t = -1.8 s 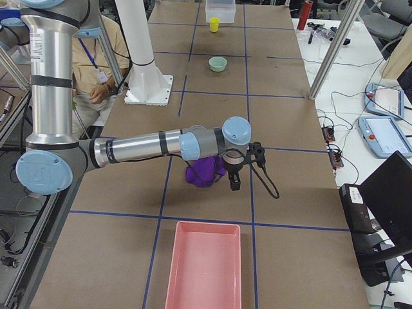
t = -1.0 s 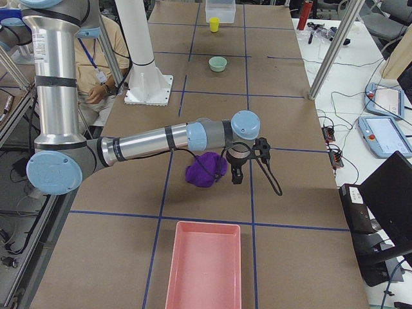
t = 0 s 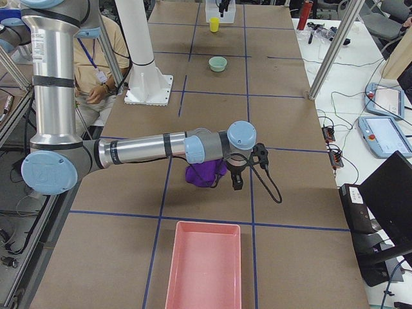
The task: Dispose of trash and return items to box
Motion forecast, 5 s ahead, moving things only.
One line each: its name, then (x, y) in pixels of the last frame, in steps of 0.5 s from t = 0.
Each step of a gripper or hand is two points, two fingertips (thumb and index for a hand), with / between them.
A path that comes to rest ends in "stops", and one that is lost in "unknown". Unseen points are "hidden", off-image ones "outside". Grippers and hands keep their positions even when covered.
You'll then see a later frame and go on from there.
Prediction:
yellow cup: (214, 24) (214, 24) (214, 24) (215, 24) (216, 23) hidden hidden hidden (222, 1) (220, 7) (220, 10)
hand on the right: (89, 94)/(87, 100) (85, 92)/(83, 99) (81, 90)/(80, 97) (79, 87)/(77, 94) (79, 86)/(78, 93) outside outside outside outside outside outside
robot's left gripper: (226, 9)/(221, 14) (219, 11)/(215, 16) (217, 13)/(213, 18) (217, 16)/(213, 20) (218, 17)/(217, 17) (226, 5)/(226, 5) outside outside outside (220, 0)/(220, 0) outside/(221, 1)
robot's right gripper: (231, 165)/(235, 186) (230, 165)/(234, 186) (230, 166)/(234, 186) (230, 166)/(234, 187) (228, 161)/(232, 181) (220, 147)/(224, 166) (214, 147)/(217, 165) stops

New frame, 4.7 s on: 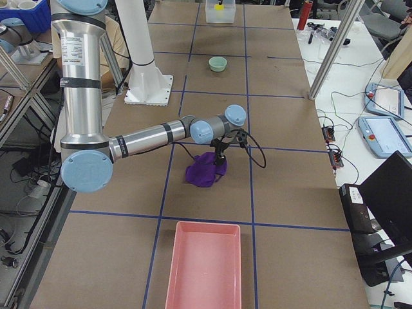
purple cloth: (205, 170) (205, 170) (205, 170) (205, 171) (216, 170) (229, 169) (223, 192) (218, 209) (212, 223) (206, 235) (205, 263)
light green bowl: (218, 64) (218, 64) (218, 64) (218, 64) (218, 64) (218, 64) (218, 64) (218, 64) (219, 62) (221, 57) (239, 23)
hand on the left: outside outside outside outside outside (75, 94)/(75, 100) (80, 90)/(82, 95) (80, 88)/(83, 94) (78, 88)/(81, 94) (76, 91)/(77, 95) (75, 89)/(76, 94)
robot's left gripper: (220, 0)/(220, 1) outside/(222, 0) outside (235, 0)/(232, 5) (227, 16)/(225, 21) (221, 38)/(221, 44) (220, 49)/(220, 55) (216, 56)/(216, 61) (216, 59)/(216, 60) (219, 53)/(219, 54) (242, 19)/(242, 19)
robot's right gripper: (212, 148)/(215, 164) (211, 149)/(214, 165) (212, 150)/(213, 164) (211, 159)/(211, 164) (217, 160)/(217, 160) (226, 157)/(226, 157) (221, 181)/(221, 182) (215, 201)/(215, 202) (212, 209)/(212, 210) (205, 225)/(205, 226) (204, 253)/(205, 257)

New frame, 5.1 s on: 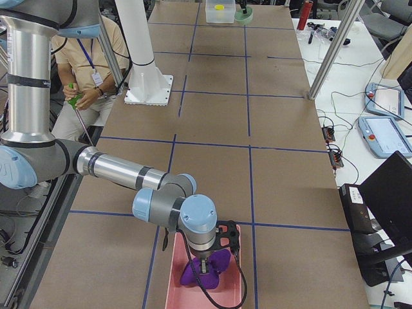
light green bowl: (243, 15) hidden hidden hidden hidden (220, 5) stops
robot's left gripper: (244, 11)/(244, 12) outside outside outside outside outside outside outside outside/(225, 2) outside/(227, 2) outside
robot's right gripper: (204, 256)/(205, 262) (213, 233)/(216, 255) (226, 211)/(230, 236) (225, 204)/(229, 228) (224, 203)/(228, 227) (226, 200)/(230, 224) (230, 194)/(235, 217) (229, 187)/(232, 209) (225, 182)/(227, 204) (217, 176)/(219, 197) (214, 175)/(218, 196)

